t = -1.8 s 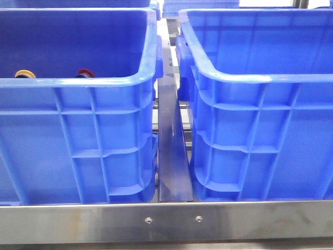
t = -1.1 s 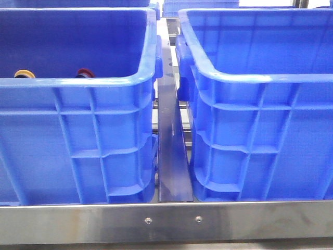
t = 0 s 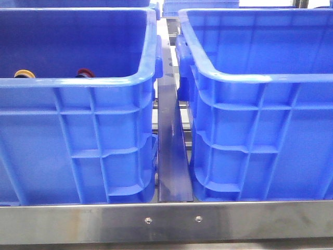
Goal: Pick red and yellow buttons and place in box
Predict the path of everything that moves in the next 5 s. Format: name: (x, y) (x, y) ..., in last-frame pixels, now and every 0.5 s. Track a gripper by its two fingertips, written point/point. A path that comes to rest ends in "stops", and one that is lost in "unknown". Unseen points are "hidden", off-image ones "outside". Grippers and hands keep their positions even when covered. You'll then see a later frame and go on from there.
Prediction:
yellow push button: (24, 79) (24, 79) (24, 79) (23, 78) (22, 77) (42, 55) (76, 20) (128, 11) (139, 10) stops
left gripper: outside outside outside (4, 87)/(30, 82) (8, 85)/(28, 82) (27, 67)/(45, 61) (57, 37)/(75, 27) (104, 30)/(124, 18) (114, 30)/(134, 18) stops

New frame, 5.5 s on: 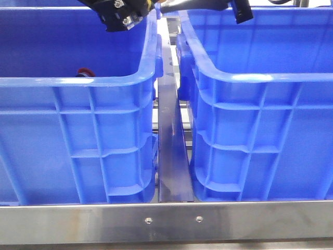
yellow push button: (140, 9) (139, 7) (208, 17) (277, 28) (285, 42) (277, 58) (275, 77) hidden hidden hidden hidden
red push button: (83, 78) (83, 78) (83, 78) (83, 78) (83, 78) (83, 78) (83, 78) (83, 78) (83, 78) (81, 75) (78, 71)
left gripper: (115, 29)/(135, 17) (114, 28)/(135, 15) (109, 24)/(143, 11) (104, 20)/(150, 7) (103, 19)/(152, 6) (103, 19)/(152, 6) (103, 19)/(152, 6) (75, 27)/(124, 19) (40, 37)/(89, 35) (38, 49)/(79, 47) (45, 62)/(76, 58)
right gripper: (161, 9)/(161, 0) (158, 5)/(154, 0) (216, 6)/(221, 3) (274, 8)/(288, 6) (278, 24)/(295, 22) (269, 45)/(287, 43) (258, 63)/(284, 60) outside outside outside outside

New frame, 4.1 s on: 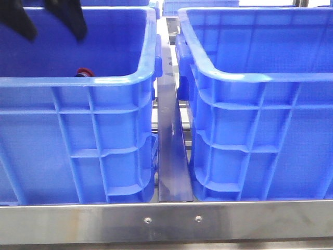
red push button: (83, 78) (80, 74) (77, 70) (74, 67) (105, 22) (150, 5) (171, 4) (170, 4) (213, 2) (287, 16) (326, 35)
left gripper: (33, 39)/(82, 39) (40, 51)/(79, 49) (46, 64)/(76, 60) (52, 77)/(73, 71) (89, 34)/(107, 25) (136, 18)/(151, 7) (148, 17)/(170, 5) (132, 13)/(167, 2) outside outside outside

